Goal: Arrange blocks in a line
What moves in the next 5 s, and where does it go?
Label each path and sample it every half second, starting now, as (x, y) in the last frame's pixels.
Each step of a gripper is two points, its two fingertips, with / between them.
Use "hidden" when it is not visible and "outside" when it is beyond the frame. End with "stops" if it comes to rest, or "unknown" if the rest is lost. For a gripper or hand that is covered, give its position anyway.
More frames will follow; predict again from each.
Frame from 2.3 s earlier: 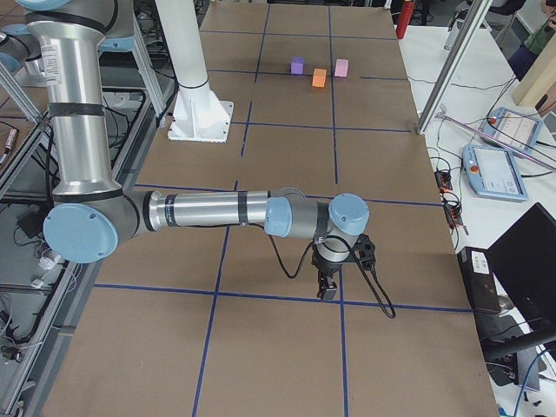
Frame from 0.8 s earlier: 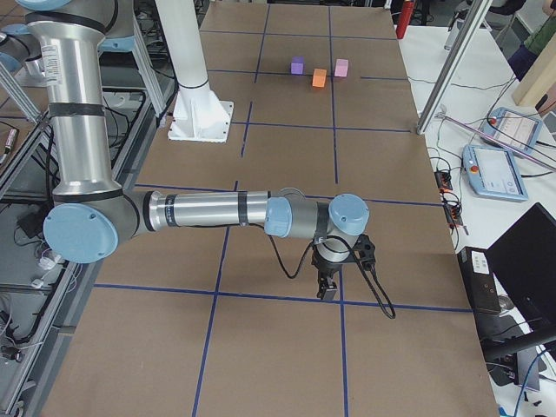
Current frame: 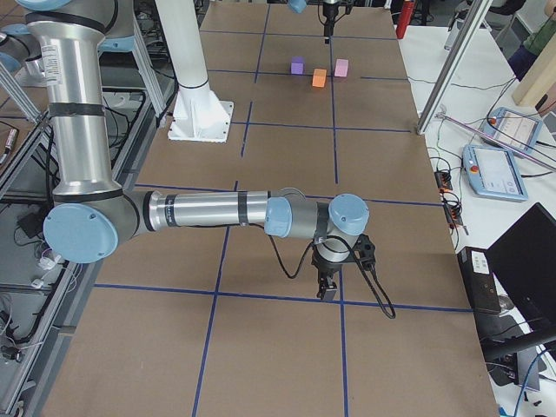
orange block: (319, 78) (319, 78) (319, 78) (319, 78) (319, 78) (319, 79) (325, 68) (325, 62) (323, 58) (321, 55) (319, 61)
robot's left gripper: (326, 39)/(323, 47) (322, 57)/(319, 65) (319, 66)/(317, 75) (318, 69)/(317, 78) (316, 74)/(315, 83) (316, 78)/(315, 84) (322, 69)/(321, 74) (321, 51)/(320, 56) (317, 51)/(316, 56) (317, 56)/(317, 61) (316, 63)/(315, 68)

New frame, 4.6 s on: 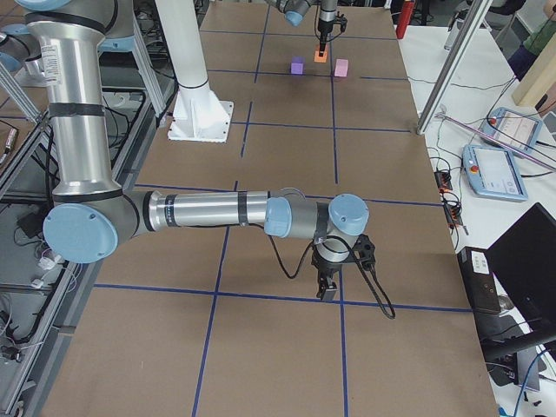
orange block: (321, 54) (319, 63) stops
robot's left gripper: (317, 57)/(316, 62) (315, 64)/(315, 69) (315, 65)/(314, 70) (315, 66)/(314, 71) (315, 66)/(313, 72) (315, 63)/(313, 71) (316, 61)/(315, 69) (318, 52)/(317, 61) (326, 25)/(326, 33) (320, 7)/(317, 15) (307, 9)/(303, 15)

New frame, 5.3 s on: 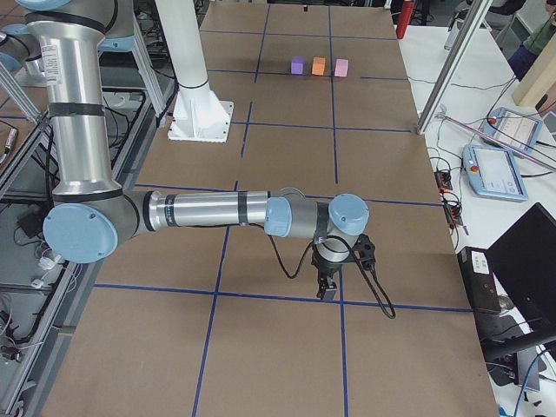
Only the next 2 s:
robot's left gripper: (304, 8)/(301, 14) (302, 2)/(301, 8) outside outside outside

